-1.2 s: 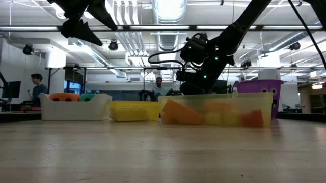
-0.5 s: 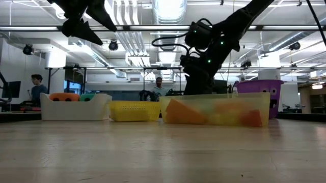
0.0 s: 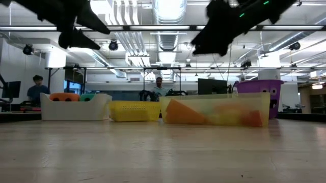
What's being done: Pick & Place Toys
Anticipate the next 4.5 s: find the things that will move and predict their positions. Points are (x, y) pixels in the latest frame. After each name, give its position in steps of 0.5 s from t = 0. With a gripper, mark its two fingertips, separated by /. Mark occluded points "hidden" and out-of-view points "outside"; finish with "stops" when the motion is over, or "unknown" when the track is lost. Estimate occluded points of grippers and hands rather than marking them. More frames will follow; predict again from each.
robot's left gripper: (100, 48)/(110, 33) (101, 61)/(103, 46) (96, 71)/(99, 58) (95, 74)/(98, 63) (90, 86)/(94, 79) (85, 95)/(88, 92) stops
robot's right gripper: (189, 49)/(191, 57) (233, 23)/(227, 35) (255, 19)/(246, 32) (264, 40)/(253, 50) (268, 42)/(254, 51) stops

